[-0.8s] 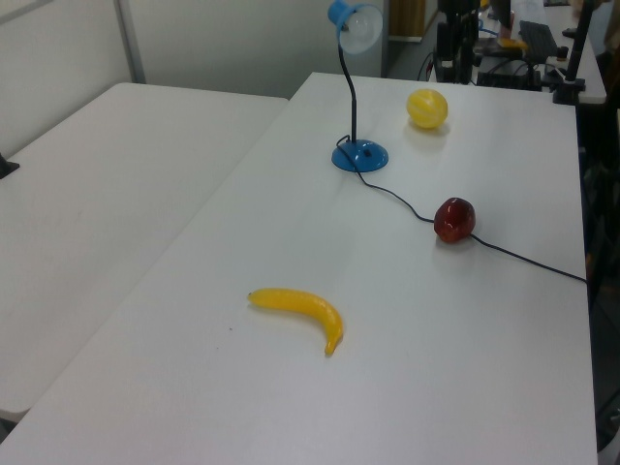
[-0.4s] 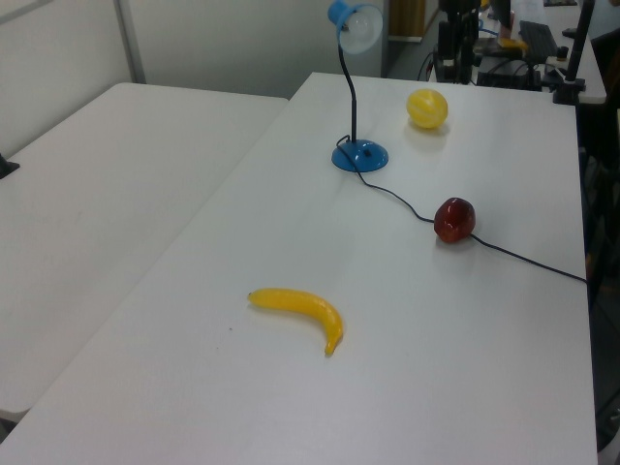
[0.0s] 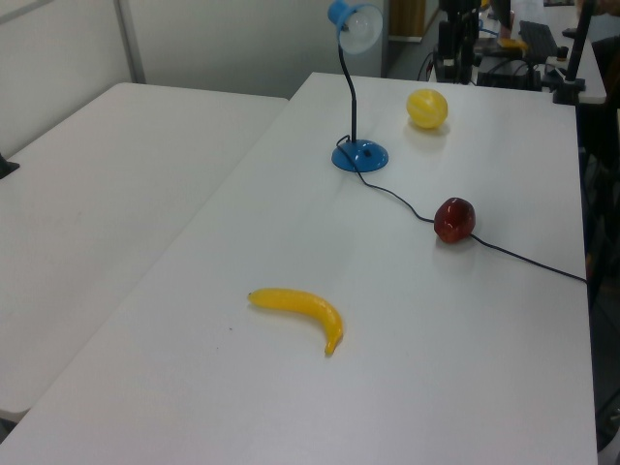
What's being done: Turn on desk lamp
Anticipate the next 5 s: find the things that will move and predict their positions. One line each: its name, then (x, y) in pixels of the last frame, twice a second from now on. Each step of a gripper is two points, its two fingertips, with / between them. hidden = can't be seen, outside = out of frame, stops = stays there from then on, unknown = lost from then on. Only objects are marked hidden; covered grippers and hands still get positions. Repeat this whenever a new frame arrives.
gripper: (466, 66)/(451, 78) (458, 63)/(448, 69) (430, 81)/(430, 81) (409, 99)/(408, 99) (398, 117)/(398, 118) (389, 133)/(388, 133) (377, 140)/(377, 140) (373, 138)/(372, 139) (367, 145)/(367, 145) stops

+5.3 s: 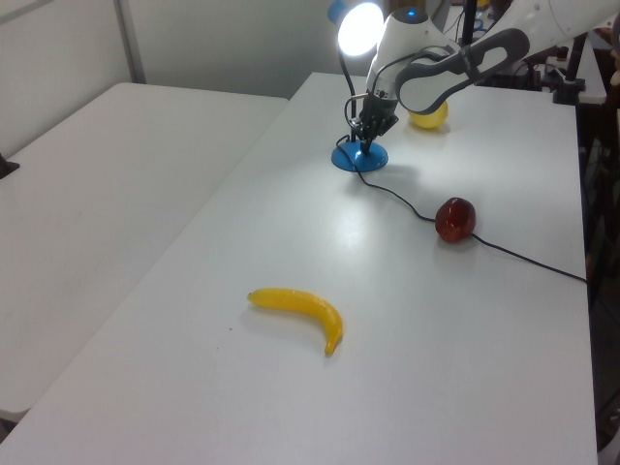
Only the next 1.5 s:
gripper: (365, 148)/(365, 148) (362, 138)/(362, 138) (373, 137)/(373, 137) (411, 122)/(410, 122)

